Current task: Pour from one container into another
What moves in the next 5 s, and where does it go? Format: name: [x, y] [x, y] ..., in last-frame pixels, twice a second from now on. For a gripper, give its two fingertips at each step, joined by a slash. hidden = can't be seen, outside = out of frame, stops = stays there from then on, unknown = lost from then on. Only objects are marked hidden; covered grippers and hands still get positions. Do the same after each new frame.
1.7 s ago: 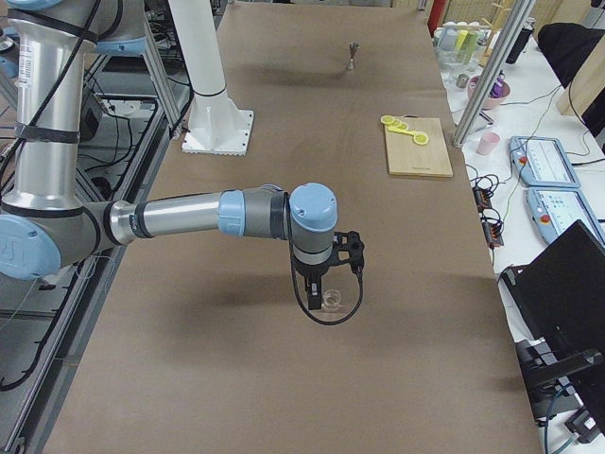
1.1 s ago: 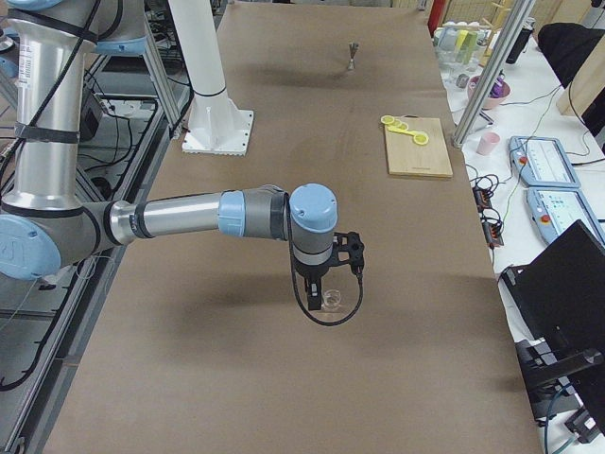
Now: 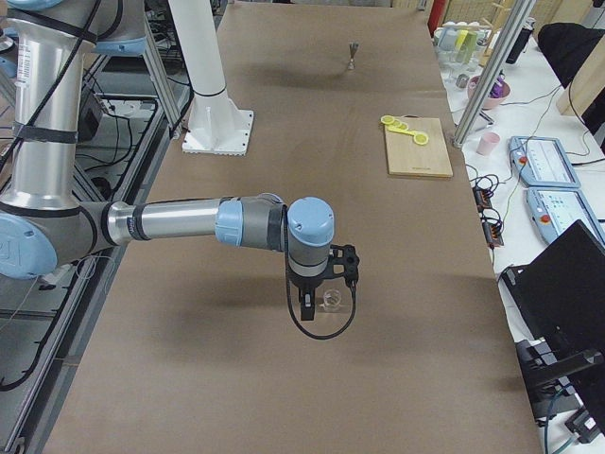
robot's left gripper: [326, 5]/[324, 12] [333, 3]/[331, 10] [343, 1]/[341, 7] outside/[349, 5] [358, 1]/[356, 8] [362, 11]/[361, 19] [362, 20]/[363, 28] [355, 29]/[357, 38] [349, 37]/[352, 46] [342, 45]/[344, 54] [341, 51]/[343, 61]
robot's right gripper: [305, 280]/[306, 314] [303, 294]/[305, 328] [300, 310]/[308, 344] [292, 307]/[307, 338] [292, 301]/[313, 325] [292, 305]/[313, 328] [303, 299]/[322, 322] [314, 292]/[334, 314] [315, 294]/[337, 314] stops

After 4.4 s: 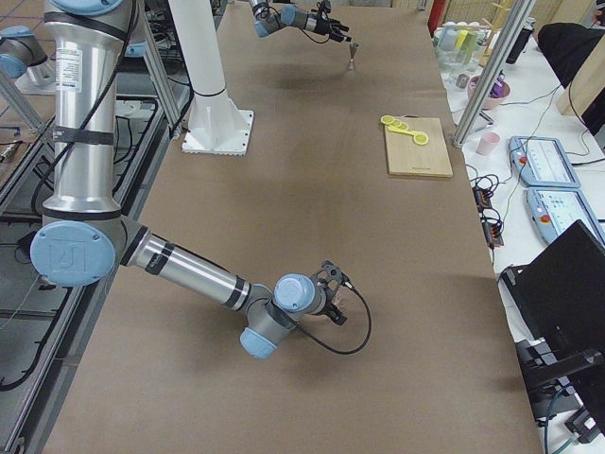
small clear glass cup: [332, 301] [332, 301] [332, 301] [332, 301] [334, 300] [336, 299] [338, 298] [338, 296] [339, 294] [343, 282] [352, 257]
robot's left gripper: [343, 44]/[345, 53] [341, 50]/[343, 60] [344, 54]/[347, 64] [349, 58]/[352, 67] [350, 61]/[354, 70] [350, 62]/[354, 71] [350, 62]/[354, 70] [351, 63]/[354, 70] [353, 65]/[354, 68] [354, 63]/[355, 65] [357, 60]/[358, 62]
robot's right gripper: [319, 294]/[341, 313] [320, 293]/[341, 313] [320, 292]/[340, 312] [323, 292]/[343, 312] [326, 292]/[346, 312] [327, 292]/[346, 311] [329, 294]/[344, 308] [331, 296]/[342, 306] [331, 293]/[342, 304] [331, 286]/[343, 295] [340, 263]/[353, 271]

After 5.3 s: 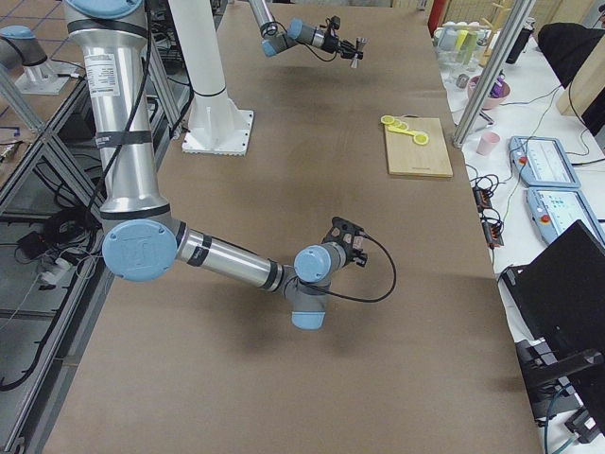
small clear glass cup: [357, 244] [360, 219] [362, 194] hidden hidden hidden hidden hidden hidden hidden hidden
metal jigger: [357, 53] [357, 60] [357, 67] [357, 74] [356, 82] [351, 91] [347, 101] hidden hidden hidden hidden
robot's left gripper: [358, 65]/[358, 67] [360, 70]/[359, 73] [360, 79]/[358, 82] [354, 90]/[351, 93] [361, 99]/[356, 101] [362, 112]/[357, 113] [350, 121]/[345, 121] [341, 127]/[336, 128] [332, 137]/[327, 137] [330, 141]/[325, 141] [332, 142]/[326, 142]
robot's right gripper: [346, 249]/[359, 255] [358, 219]/[371, 225] [359, 191]/[372, 196] [352, 177]/[364, 181] [345, 163]/[357, 168] [338, 154]/[350, 158] [335, 145]/[347, 150] [333, 139]/[344, 144] [332, 136]/[343, 141] [326, 130]/[338, 134] [321, 132]/[334, 135]

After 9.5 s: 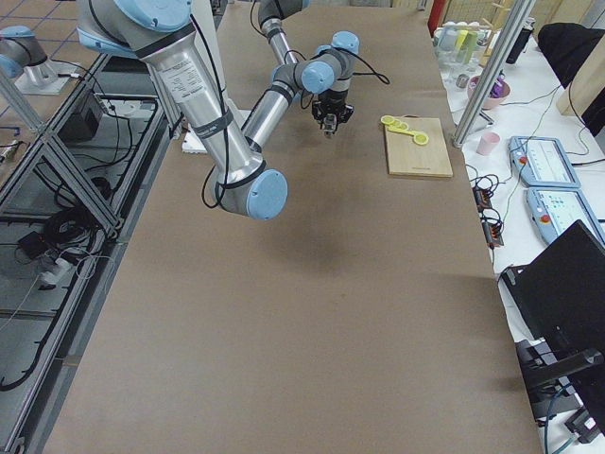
small clear glass cup: hidden hidden hidden hidden hidden [332, 198] [331, 212] [330, 232] [330, 245] [333, 237] [337, 230]
metal jigger: [329, 126] [328, 130] [328, 134] [329, 132] [337, 112] [346, 92] [352, 80] [358, 70] [362, 62] [363, 57] [364, 52]
robot's left gripper: [329, 142]/[324, 143] [330, 142]/[324, 143] [330, 141]/[325, 142] [333, 135]/[328, 135] [339, 122]/[334, 123] [349, 105]/[345, 107] [356, 91]/[353, 94] [363, 81]/[361, 84] [365, 75]/[364, 78] [365, 71]/[364, 74] [365, 66]/[365, 69]
robot's right gripper: [321, 128]/[334, 130] [320, 127]/[333, 128] [321, 127]/[334, 128] [321, 144]/[334, 147] [317, 172]/[329, 176] [322, 203]/[334, 207] [320, 228]/[332, 233] [317, 249]/[330, 254] [325, 249]/[337, 255] [333, 239]/[345, 245] [332, 231]/[344, 237]

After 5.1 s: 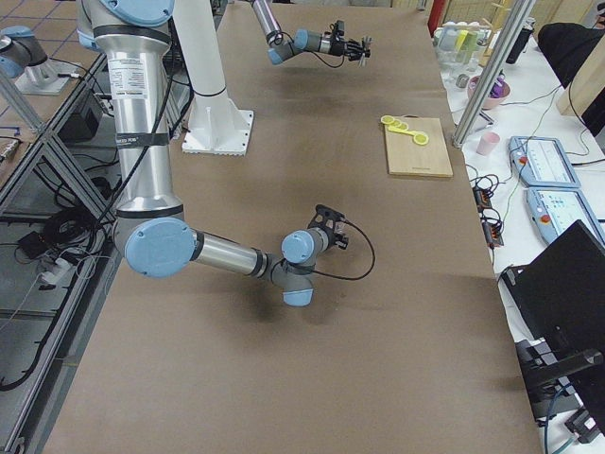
metal jigger: [364, 51] [364, 45] [365, 39] [364, 37] [363, 40] [361, 44] [358, 48] [356, 52] [353, 56] [351, 59] [350, 61]
robot's left gripper: [365, 64]/[365, 67] [365, 56]/[366, 59] [365, 51]/[367, 54] [365, 44]/[367, 47] [362, 50]/[364, 52] [360, 53]/[362, 55] [358, 56]/[360, 58] [353, 65]/[354, 66] [350, 67]/[352, 69] [348, 66]/[353, 71] [345, 64]/[353, 73]
robot's right gripper: [331, 230]/[343, 236] [331, 229]/[342, 234] [330, 228]/[342, 233] [329, 230]/[341, 235] [327, 230]/[340, 236] [321, 227]/[343, 238] [314, 232]/[336, 243] [301, 241]/[323, 253] [291, 260]/[313, 278] [292, 278]/[310, 302] [303, 297]/[313, 326]

